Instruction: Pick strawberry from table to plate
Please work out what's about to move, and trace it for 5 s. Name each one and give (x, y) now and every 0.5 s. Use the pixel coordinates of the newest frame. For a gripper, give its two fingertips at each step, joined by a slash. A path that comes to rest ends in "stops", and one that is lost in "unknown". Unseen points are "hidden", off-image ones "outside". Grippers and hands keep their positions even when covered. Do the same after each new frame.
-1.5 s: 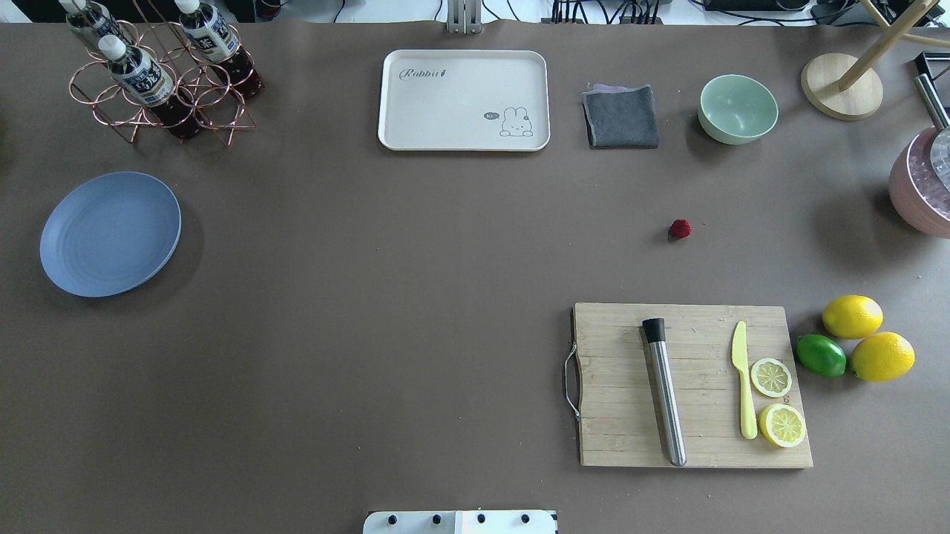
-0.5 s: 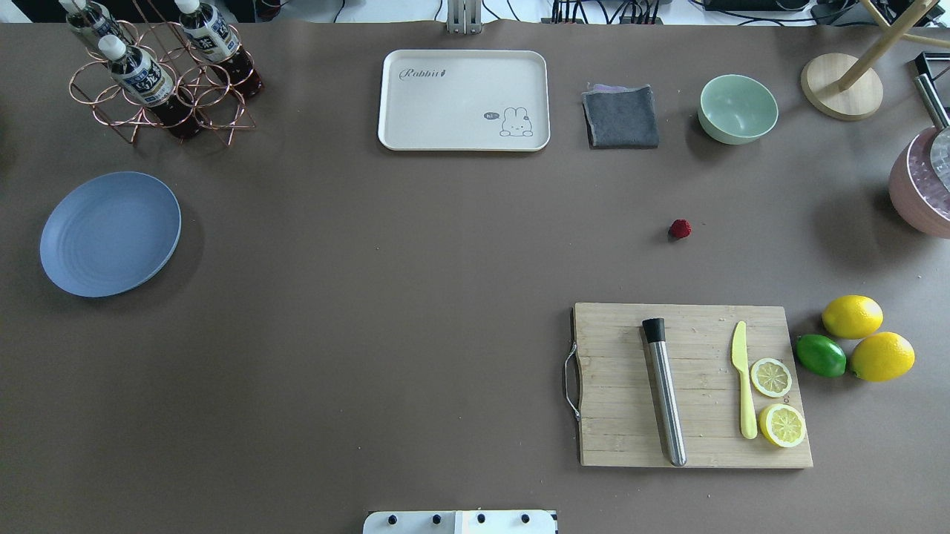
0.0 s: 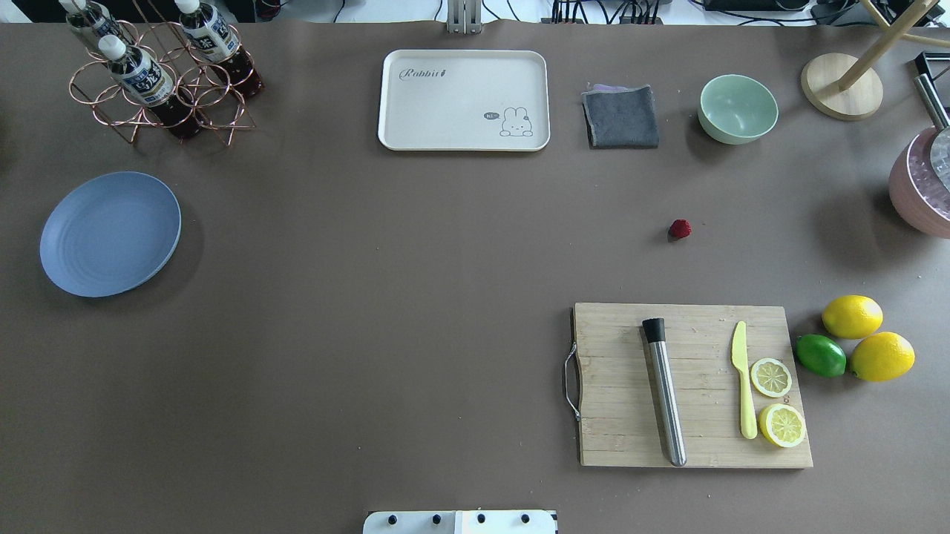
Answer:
blue plate: (111, 234) (111, 234) (111, 234) (111, 234) (111, 234) (111, 234) (111, 234) (111, 234) (123, 227) (167, 215) (228, 203)
robot's left gripper: outside outside outside outside outside (11, 214)/(59, 218) (27, 221)/(68, 223) (37, 223)/(68, 224) (62, 224)/(66, 224) (89, 210)/(92, 210) (153, 205)/(155, 205)
robot's right gripper: outside outside outside outside outside outside outside outside outside outside (846, 201)/(898, 190)

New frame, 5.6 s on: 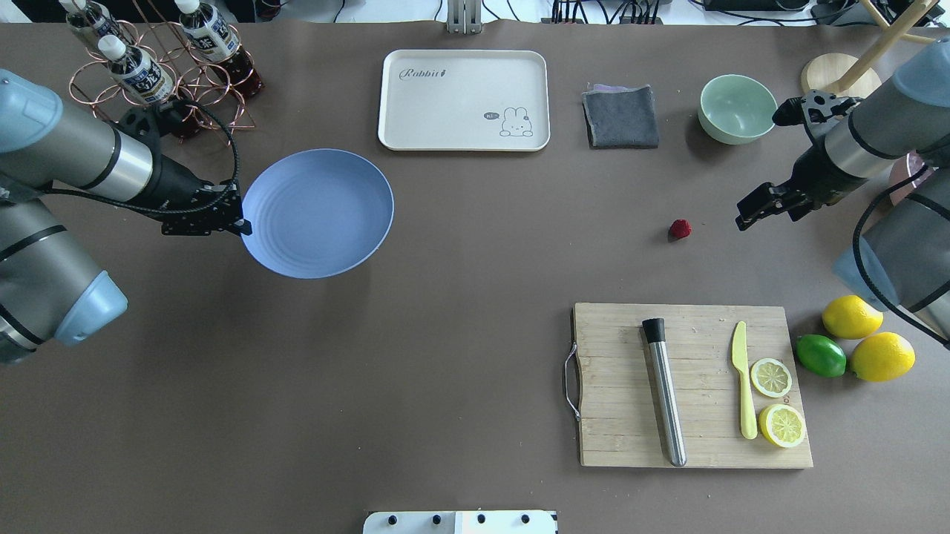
blue plate: (318, 214) (389, 258) (431, 287) (439, 294) stops
red strawberry: (680, 230) (680, 230) (680, 230) (680, 230) (677, 227) (655, 220) (573, 251) (491, 281) (442, 300) stops
robot's left gripper: (247, 232)/(249, 231) (322, 278)/(324, 277) (361, 305)/(363, 304) (368, 312)/(370, 311) (361, 316)/(379, 309) (342, 297)/(373, 283) (237, 236)/(269, 226) (114, 202)/(149, 198) (94, 208)/(130, 204) (93, 208)/(129, 204) (75, 192)/(112, 189)
robot's right gripper: (740, 225)/(788, 216) (681, 227)/(726, 218) (666, 232)/(708, 222) (663, 234)/(693, 227) (668, 232)/(684, 228) (645, 218)/(662, 215) (538, 249)/(557, 249) (447, 295)/(467, 295) (434, 300)/(453, 300) (426, 301)/(458, 302) (499, 211)/(557, 212)

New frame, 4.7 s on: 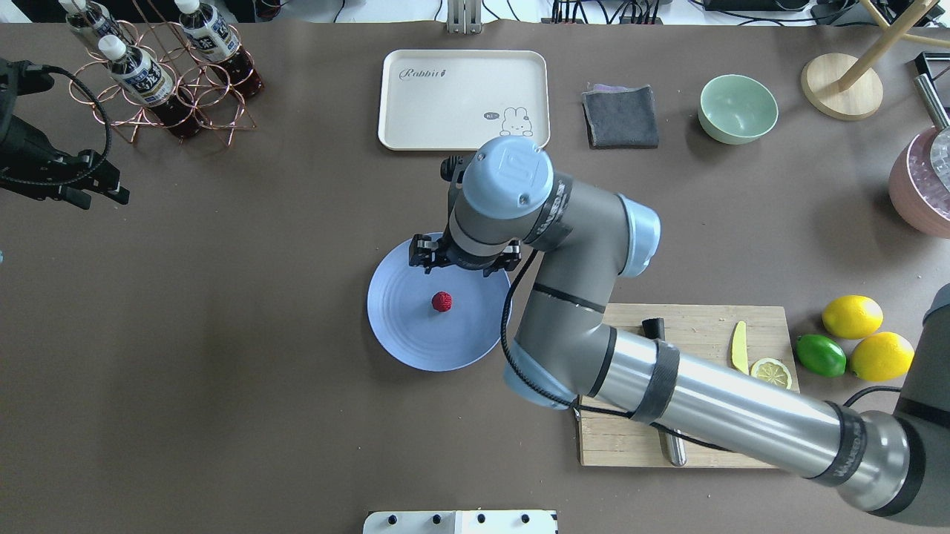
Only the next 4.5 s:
robot's left gripper: (89, 203)/(125, 198) (21, 170)/(61, 170) outside outside outside outside outside outside outside outside
robot's right gripper: (434, 268)/(482, 270) (607, 157)/(664, 156) (829, 128)/(882, 117) outside outside outside outside outside outside outside

